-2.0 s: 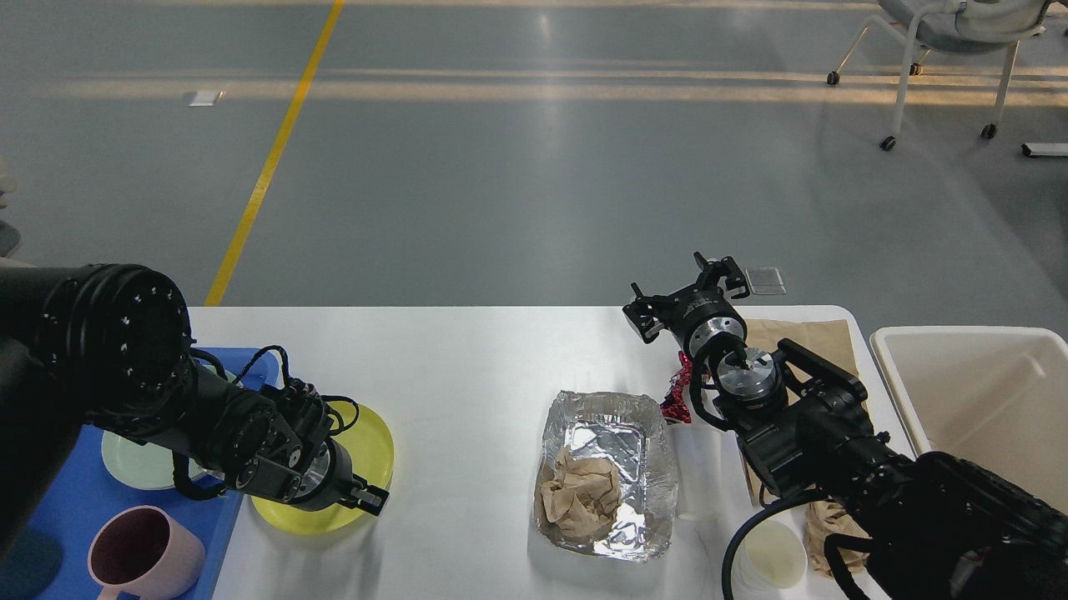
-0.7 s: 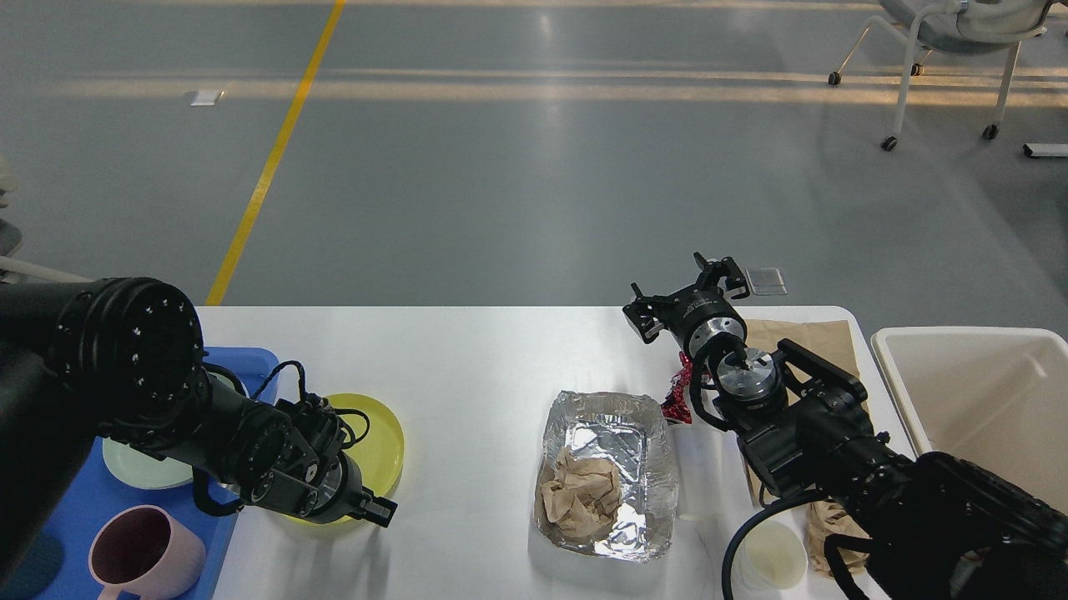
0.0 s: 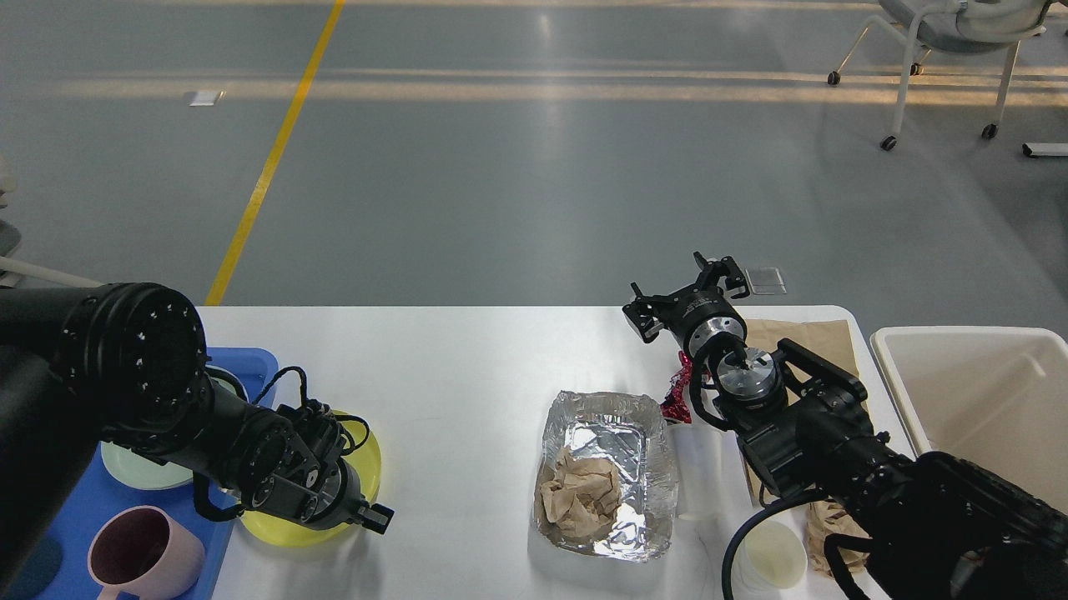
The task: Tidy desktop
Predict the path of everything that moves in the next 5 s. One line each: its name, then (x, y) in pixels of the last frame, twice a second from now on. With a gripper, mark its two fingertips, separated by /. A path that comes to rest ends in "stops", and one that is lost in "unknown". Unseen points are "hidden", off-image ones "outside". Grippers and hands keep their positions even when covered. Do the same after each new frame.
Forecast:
yellow plate: (307, 478) (304, 483) (306, 479) (335, 432) (309, 407) (245, 313) (215, 219) (107, 339) (72, 380) (98, 391) (134, 409)
robot's left gripper: (364, 514)/(356, 511) (361, 505)/(361, 505) (360, 502)/(360, 502) (392, 433)/(392, 433) (379, 394)/(379, 394) (325, 296)/(325, 296) (300, 181)/(300, 181) (187, 318)/(187, 318) (141, 358)/(141, 358) (165, 383)/(165, 383) (202, 408)/(202, 408)

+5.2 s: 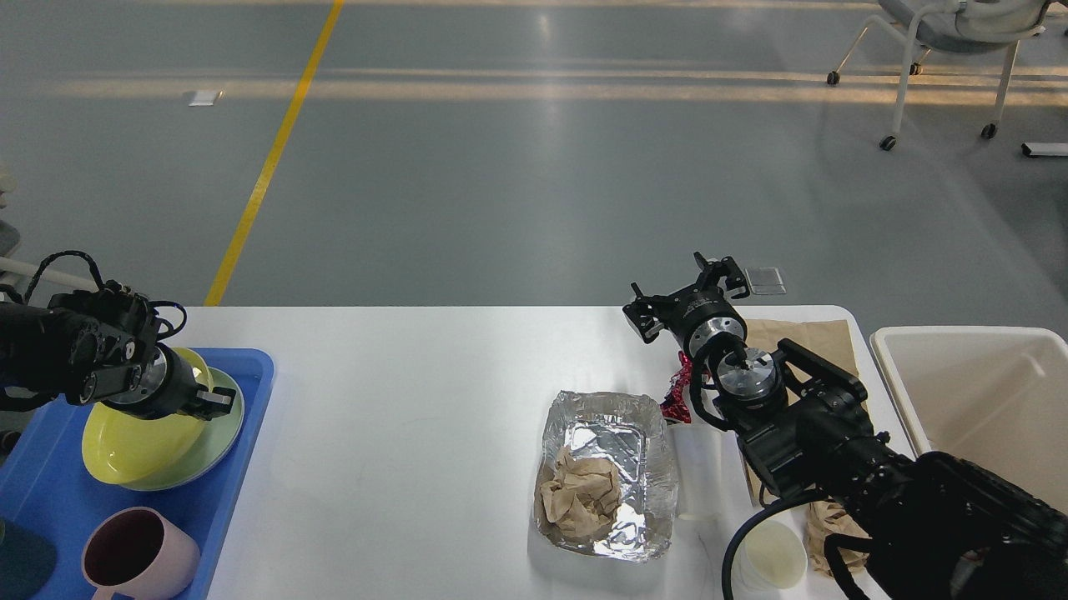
yellow plate: (149, 417) (168, 425) stops
robot's left gripper: (209, 410)/(204, 409) (245, 397)/(187, 393) (248, 366)/(180, 366) (287, 286)/(211, 281) (307, 199)/(219, 187) (287, 129)/(208, 134) (354, 222)/(285, 235) (352, 259)/(284, 273) (366, 140)/(310, 161) (304, 81)/(276, 133) (218, 76)/(231, 143)

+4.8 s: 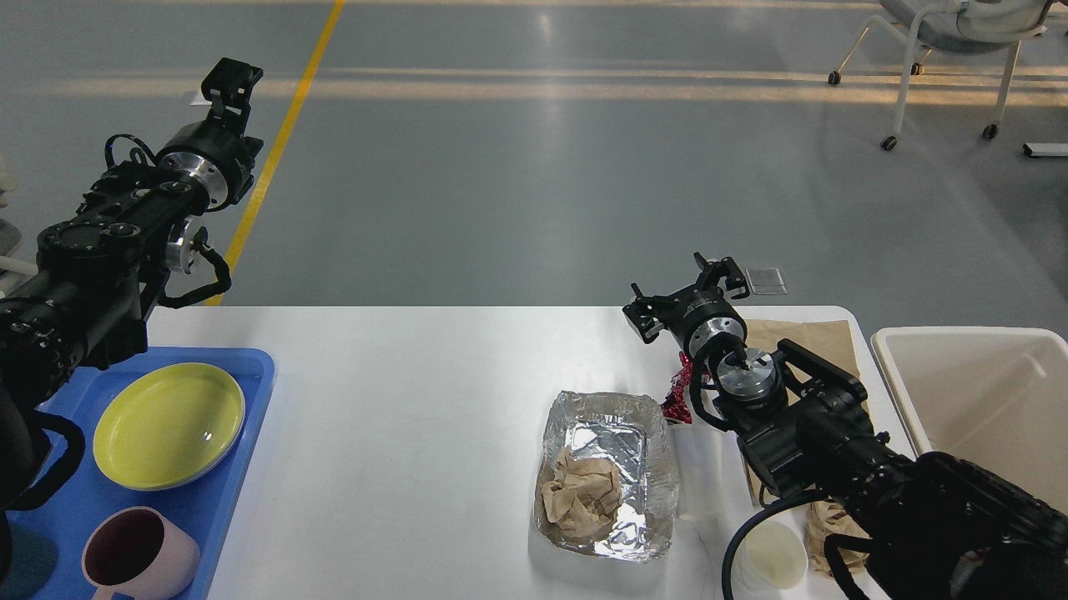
robot's left gripper: (243, 73)/(249, 139) (161, 71)/(189, 139) (178, 92)/(209, 157) (285, 116)/(310, 177) (354, 138)/(375, 199) (361, 164)/(393, 221) (357, 197)/(393, 249) (338, 192)/(383, 240) stops

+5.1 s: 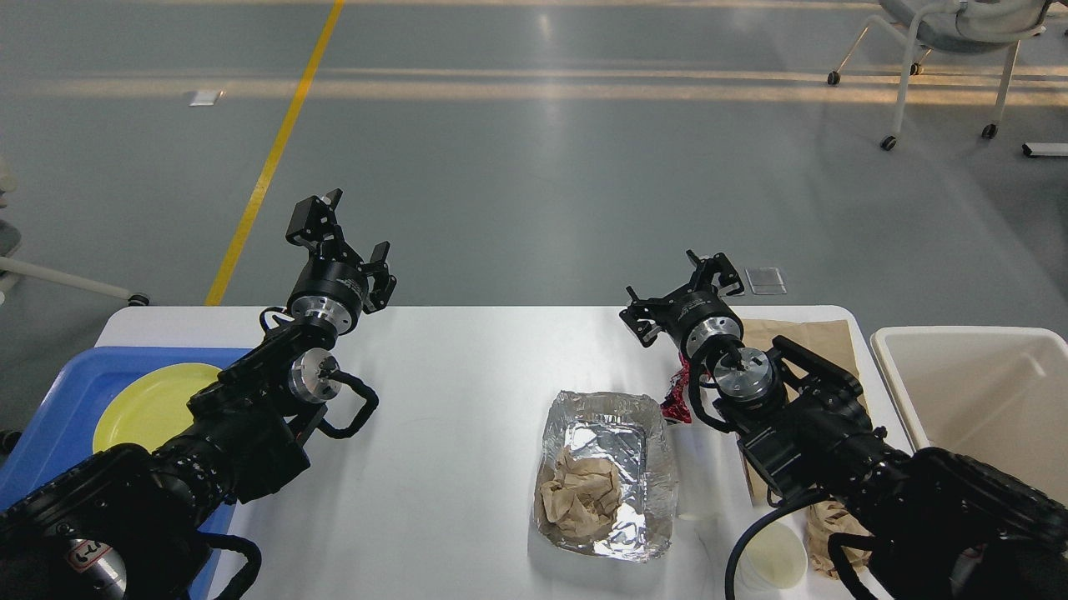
robot's right gripper: (684, 248)/(630, 281) (707, 230)/(650, 262) (740, 231)/(683, 263) (764, 222)/(705, 254) (789, 146)/(723, 184) (685, 78)/(693, 152) (665, 53)/(723, 115) (699, 66)/(799, 79) (773, 215)/(860, 221) (823, 350)/(898, 357) (825, 391)/(877, 399)

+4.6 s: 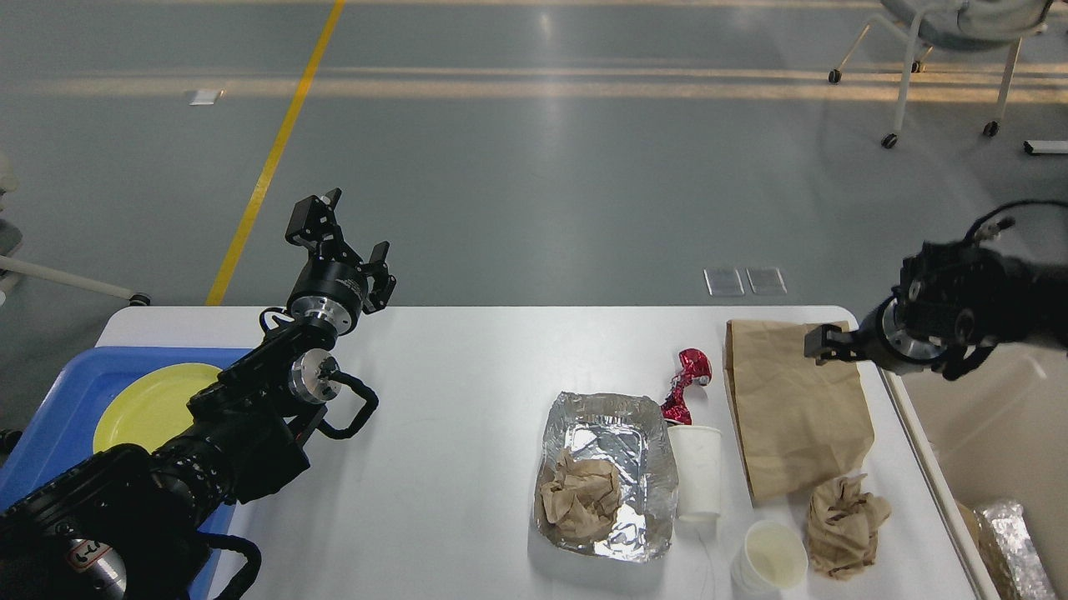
flat brown paper bag: (799, 407) (799, 402) (798, 398) (814, 358) (827, 215) (774, 100) (721, 109) (838, 226) (999, 294) (1025, 357) (955, 454)
robot's right gripper: (826, 360)/(899, 367) (836, 398)/(861, 402) (846, 400)/(846, 400) (851, 370)/(851, 370) (875, 170)/(875, 170) outside (808, 41)/(808, 41) (920, 208)/(920, 208) (1052, 274)/(1052, 274) outside (1017, 290)/outside

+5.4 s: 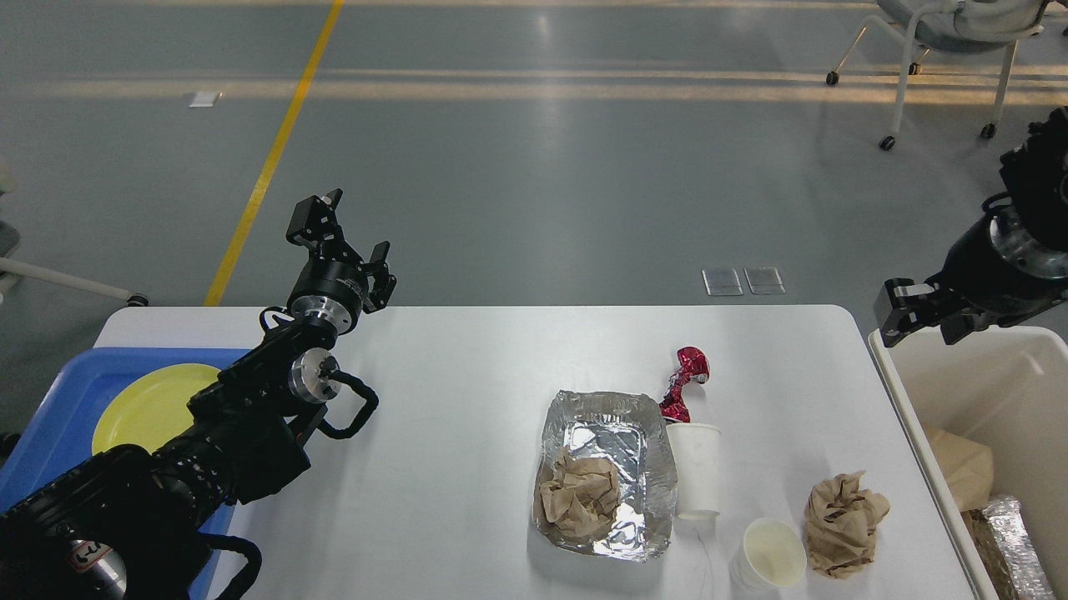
crumpled brown paper ball: (846, 527) (846, 527) (846, 527) (846, 527) (846, 527) (846, 527) (846, 527) (846, 527) (838, 528) (824, 519) (818, 492)
robot's right gripper: (892, 342)/(950, 338) (804, 356)/(899, 352) (798, 357)/(890, 366) (796, 361)/(887, 371) (794, 366)/(885, 376) (867, 400)/(953, 415) (853, 479)/(932, 495) (822, 491)/(898, 519) (795, 527)/(867, 558) (821, 524)/(821, 524) (814, 477)/(814, 477)

